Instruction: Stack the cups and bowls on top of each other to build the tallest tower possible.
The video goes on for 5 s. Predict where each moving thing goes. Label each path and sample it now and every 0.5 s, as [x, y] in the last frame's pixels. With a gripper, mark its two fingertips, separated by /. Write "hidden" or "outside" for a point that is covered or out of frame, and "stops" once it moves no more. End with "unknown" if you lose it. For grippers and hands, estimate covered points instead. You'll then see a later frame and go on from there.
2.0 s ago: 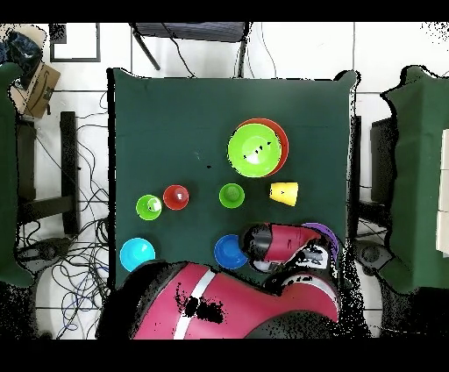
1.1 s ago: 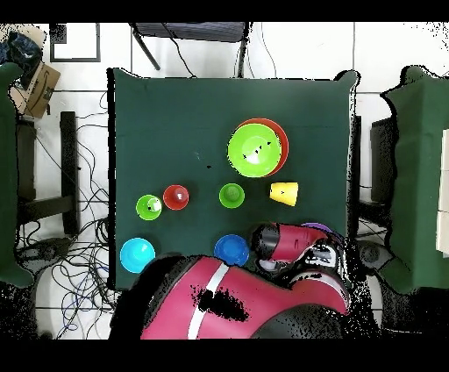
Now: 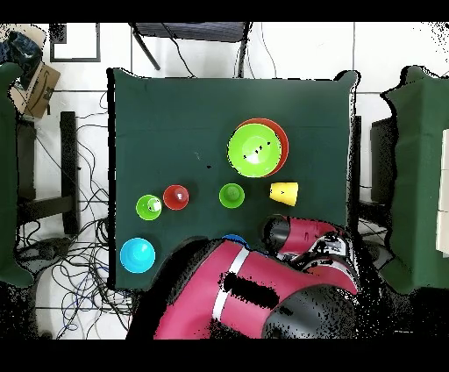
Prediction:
purple bowl: hidden hidden hidden hidden [306, 204] [297, 191] [290, 172] [287, 156] [281, 153] [273, 155] [266, 158]
gripper: [286, 253]/[297, 258] [296, 250]/[296, 250] [296, 245]/[296, 245] [295, 228]/[295, 228] [286, 207]/[286, 207] [271, 192]/[271, 192] [261, 172]/[261, 172] [258, 155]/[258, 155] [252, 151]/[252, 151] [245, 151]/[245, 151] [240, 158]/[240, 158]

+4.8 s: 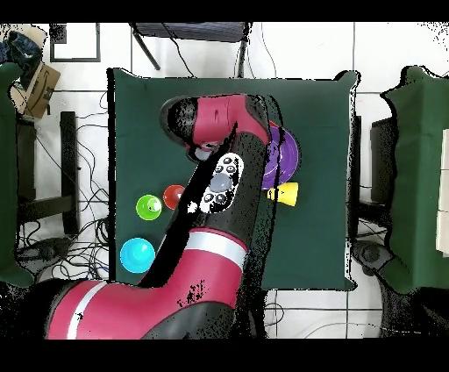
purple bowl: [267, 157] [262, 160] [258, 156] [259, 155] hidden [250, 152] stops
gripper: [240, 157]/[240, 157] [240, 158]/[240, 158] [236, 154]/[248, 157] [235, 150]/[248, 153] [232, 137]/[245, 141] [238, 127]/[252, 132] [254, 135]/[268, 142] [256, 154]/[269, 160] [243, 169]/[257, 175] [232, 175]/[246, 183] [230, 176]/[243, 183]

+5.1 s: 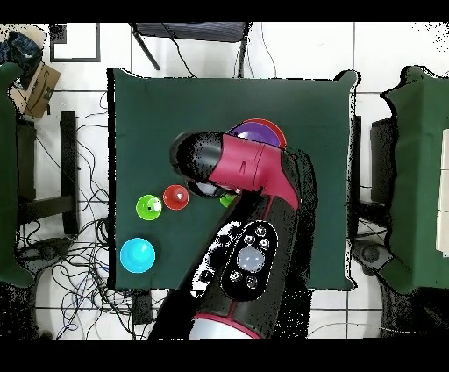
gripper: [229, 178]/[242, 186] [230, 191]/[242, 199] [228, 201]/[240, 209] [229, 205]/[240, 213] [231, 215]/[241, 223] [228, 225]/[239, 232] [223, 228]/[233, 235] [224, 228]/[233, 235] [225, 231]/[232, 236] [228, 234]/[228, 234] [226, 234]/[226, 234]

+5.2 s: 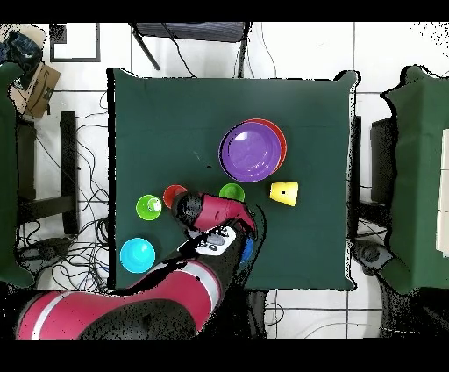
gripper: [225, 234]/[225, 234] [223, 230]/[223, 230] [229, 231]/[229, 231] [235, 210]/[235, 210] [240, 183]/[240, 183] [248, 159]/[248, 159] [250, 140]/[250, 140] [228, 124]/[228, 124] [206, 108]/[219, 114] [206, 102]/[219, 108] [207, 97]/[220, 104]

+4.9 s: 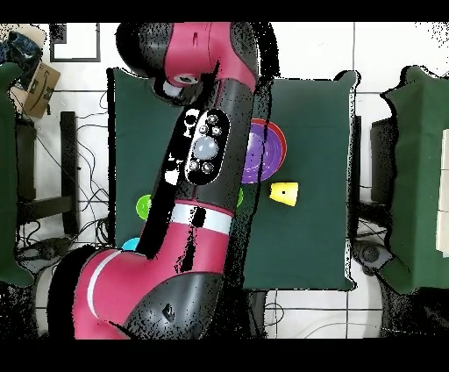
gripper: [207, 98]/[221, 104] [200, 96]/[213, 103] [199, 97]/[212, 103] [209, 103]/[221, 109] [219, 110]/[230, 116] [217, 127]/[228, 132] [209, 132]/[220, 138] [202, 133]/[212, 139] [197, 133]/[207, 139] [200, 138]/[210, 145] [204, 143]/[210, 147]

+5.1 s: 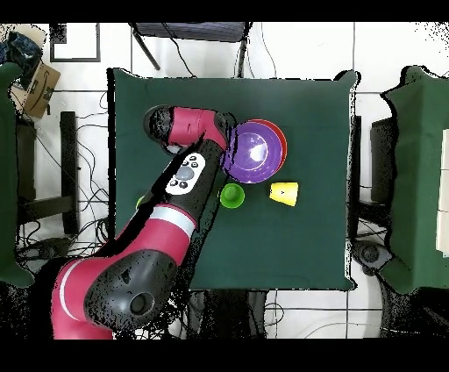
dark blue bowl: hidden hidden hidden [202, 154] [202, 154] [202, 154] [207, 157] [212, 161] hidden hidden hidden
gripper: [205, 144]/[209, 146] [208, 150]/[208, 150] [202, 151]/[209, 157] [194, 145]/[204, 152] [192, 144]/[202, 151] [193, 144]/[203, 151] [197, 147]/[207, 155] [200, 148]/[210, 156] [204, 146]/[214, 155] [208, 146]/[218, 154] [209, 148]/[218, 157]

